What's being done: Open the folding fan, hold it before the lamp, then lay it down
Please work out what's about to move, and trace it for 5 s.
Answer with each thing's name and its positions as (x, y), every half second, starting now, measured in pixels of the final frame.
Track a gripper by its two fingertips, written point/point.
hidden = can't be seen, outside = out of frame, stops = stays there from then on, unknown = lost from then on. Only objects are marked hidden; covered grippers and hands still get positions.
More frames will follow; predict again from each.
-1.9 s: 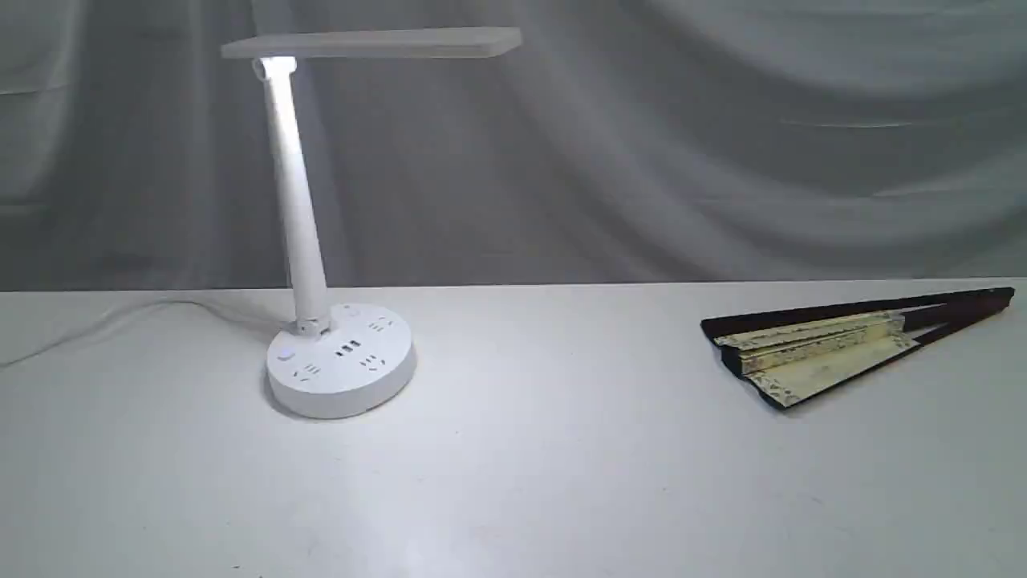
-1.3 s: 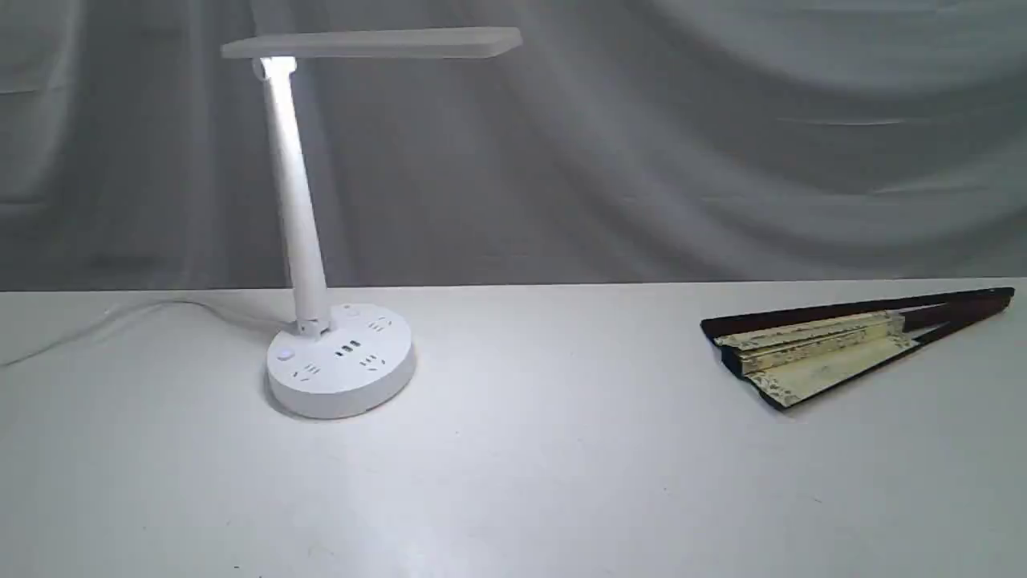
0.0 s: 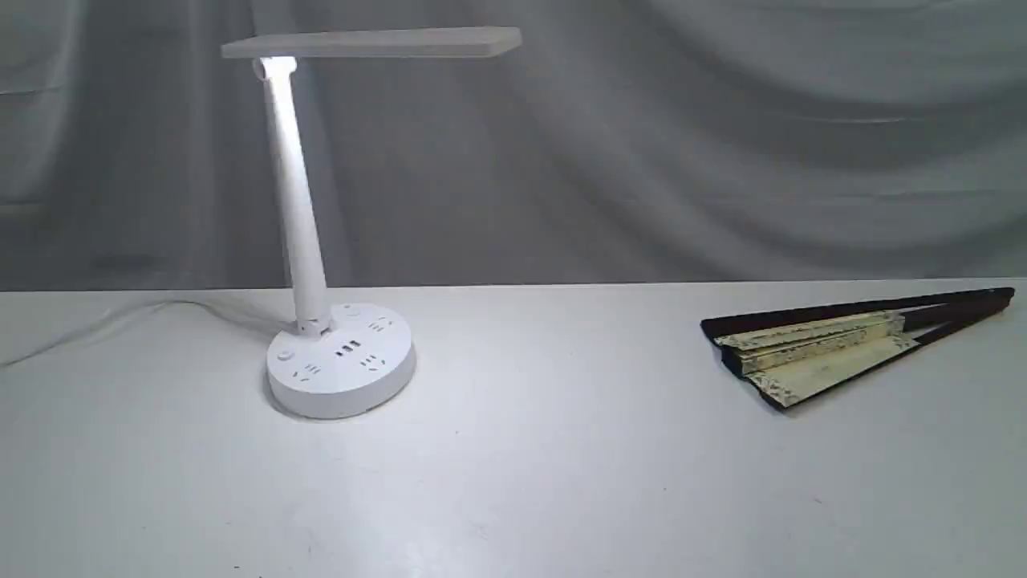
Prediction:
robot's left gripper: outside outside outside outside outside/(15, 476) (116, 502)/(157, 507) (146, 527)/(185, 532) (156, 532)/(195, 538) stops
robot's right gripper: outside outside outside outside (1015, 331)/outside (928, 318)/(1004, 325) (894, 365)/(964, 371) (874, 416)/(951, 423) (848, 364)/(927, 371) (817, 341)/(889, 351) (850, 306)/(913, 308)

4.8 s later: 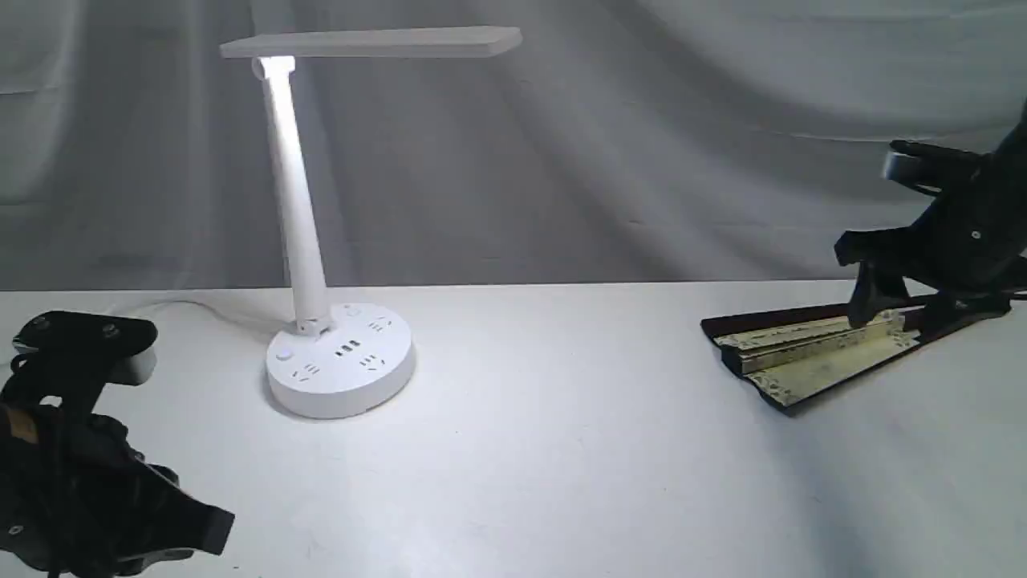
folding paper fan with dark red ribs: (838, 344) (838, 344) (838, 344) (842, 340) (846, 352) (781, 403) (761, 408) (757, 409) (756, 406) (759, 408) (664, 445)
robot's left gripper: (160, 534)/(198, 540) (160, 534)/(198, 541) (160, 534)/(198, 541) (159, 536)/(198, 543) (159, 537)/(198, 544) (158, 541)/(196, 548) (154, 552)/(193, 559) (145, 576)/outside stops
robot's right gripper: (853, 318)/(920, 329) (808, 282)/(861, 277) (753, 335)/(803, 315) (757, 351)/(806, 318) (763, 379)/(807, 343) (673, 419)/(716, 384) (672, 389)/(712, 344) (751, 402)/(786, 351) (733, 418)/(784, 380) (710, 422)/(773, 395) (591, 462)/(652, 427)

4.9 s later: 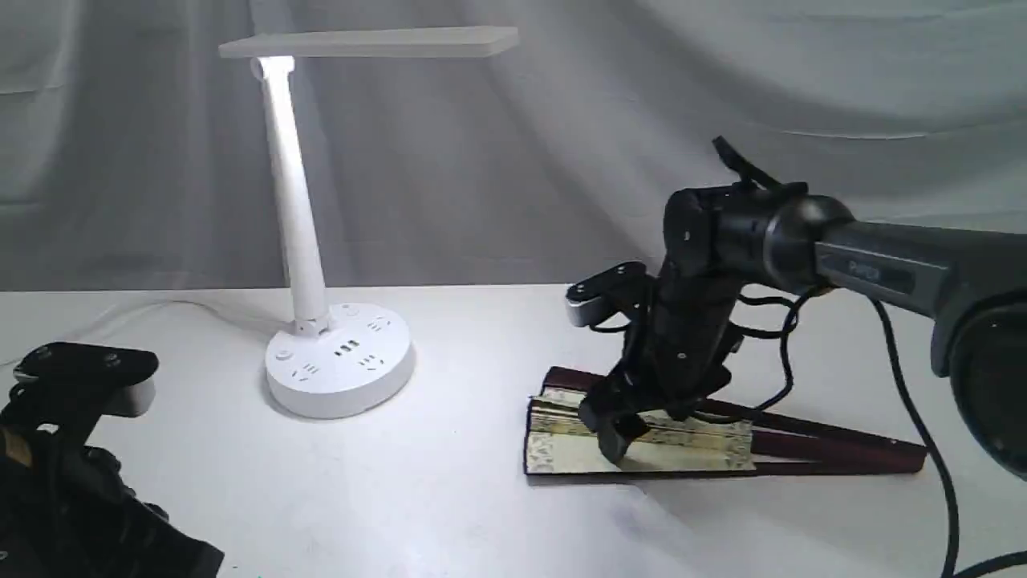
folding paper fan with dark red ribs: (690, 438) (562, 474) (562, 474) (562, 474) (562, 474) (562, 474) (562, 474) (562, 474) (560, 474) (554, 472) (540, 461)
robot's left gripper: outside outside outside outside outside (205, 575)/(244, 576) (247, 567)/(285, 574) stops
robot's right gripper: (616, 455)/(676, 420) (474, 458)/(543, 441) (462, 417)/(533, 403) (524, 383)/(593, 398) (592, 329)/(648, 365) (582, 355)/(629, 396) (585, 388)/(633, 427) (552, 401)/(596, 435) (546, 420)/(589, 452) (533, 417)/(567, 451) (546, 431)/(551, 437)

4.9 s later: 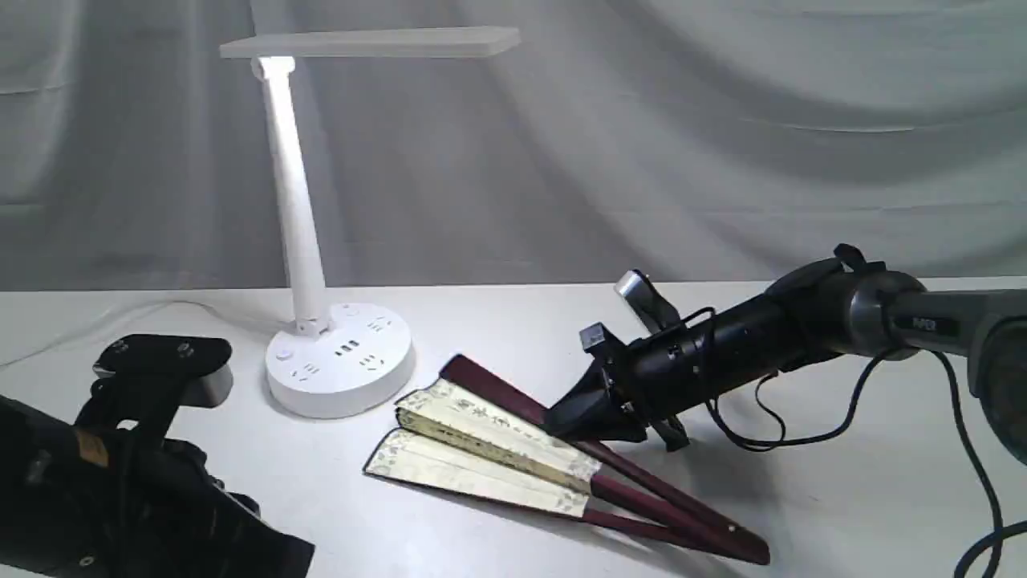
folding paper fan with dark red ribs: (542, 466) (530, 443) (542, 384) (547, 353) (554, 344) (553, 363) (549, 381) (543, 391) (528, 392) (512, 395) (512, 397)
robot's left gripper: (247, 568)/(285, 575) (247, 568)/(285, 575) (260, 513)/(295, 523) (225, 485)/(262, 496) (233, 452)/(268, 458) (236, 459)/(248, 444) (297, 469)/(301, 427) (373, 411)/(366, 362) (396, 430)/(389, 381) (408, 394)/(398, 347) (403, 381)/(400, 368)
robot's right gripper: (545, 430)/(554, 438) (537, 396)/(541, 403) (549, 339)/(553, 346) (552, 309)/(556, 316) (555, 299)/(560, 306) (556, 306)/(560, 313) (551, 317)/(554, 325) (554, 346)/(557, 354) (531, 339)/(534, 348) (522, 341)/(526, 349) (522, 344)/(526, 352)

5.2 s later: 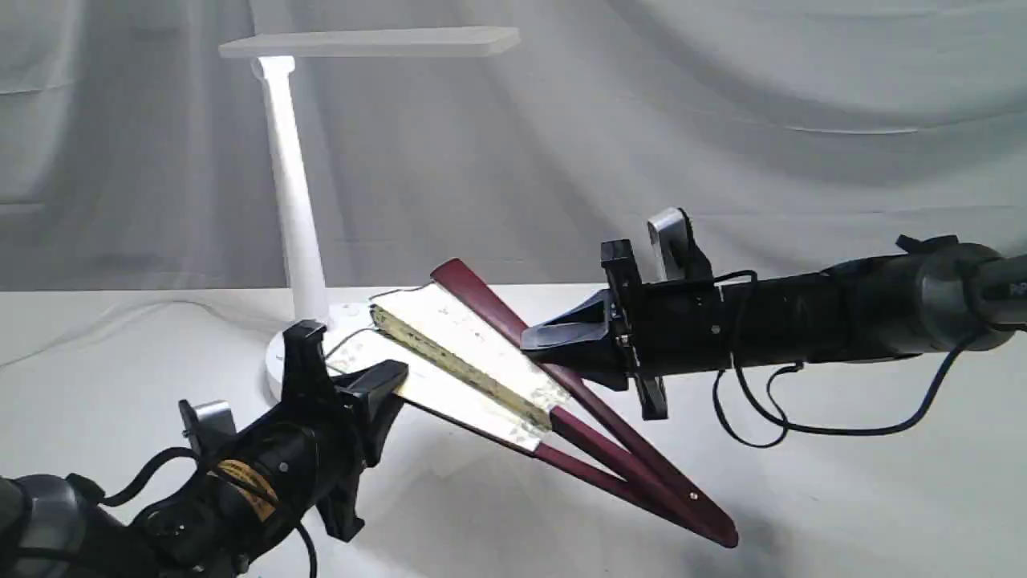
folding paper fan with dark red ribs: (512, 398) (502, 406) (502, 406) (533, 423) (564, 423) (589, 416) (588, 422) (588, 428) (589, 436) (594, 430) (615, 408)
robot's left gripper: (403, 382)/(400, 369) (404, 381)/(400, 359) (407, 368)/(406, 366) (429, 378)/(428, 377) (475, 351)/(475, 350) (515, 340)/(515, 339) (518, 370)/(518, 369) (514, 363)/(514, 361) (518, 366)/(517, 365) (520, 375)/(520, 373) (505, 355)/(505, 354)
robot's right gripper: (523, 344)/(526, 353) (510, 351)/(513, 360) (510, 352)/(513, 360) (501, 333)/(522, 383) (553, 314)/(571, 366) (576, 321)/(595, 370) (584, 331)/(599, 366) (584, 334)/(598, 369) (576, 338)/(589, 370) (580, 348)/(584, 356) (637, 318)/(640, 326)

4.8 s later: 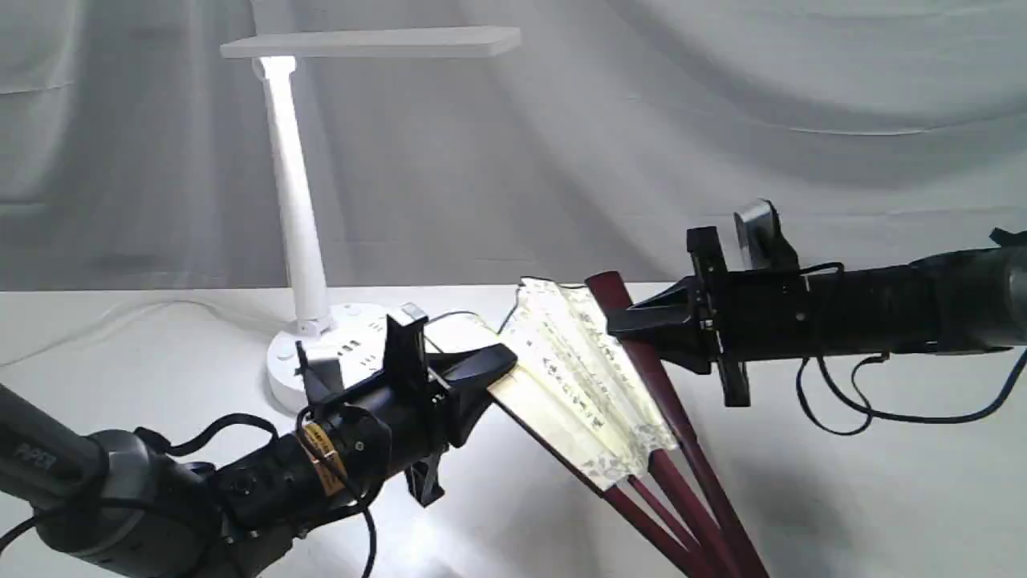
folding paper fan with dark red ribs: (603, 417) (632, 393) (658, 368) (679, 348) (691, 348) (682, 347) (669, 344) (659, 333) (642, 322) (592, 311) (543, 299)
robot's left gripper: (512, 364)/(512, 362) (494, 346)/(494, 344) (474, 332)/(474, 331) (466, 331)/(466, 329) (477, 328)/(477, 327) (467, 344)/(467, 342) (448, 372)/(448, 370) (433, 381)/(433, 379) (426, 370)/(425, 368) (401, 360)/(400, 358) (306, 367)/(305, 365)
robot's right gripper: (605, 331)/(608, 339) (702, 300)/(704, 309) (812, 294)/(814, 303) (895, 306)/(896, 316) (906, 313)/(907, 323) (908, 297)/(909, 307) (913, 273)/(913, 282) (915, 271)/(915, 280) (916, 266)/(916, 275) (909, 249)/(909, 258) (826, 220)/(826, 230)

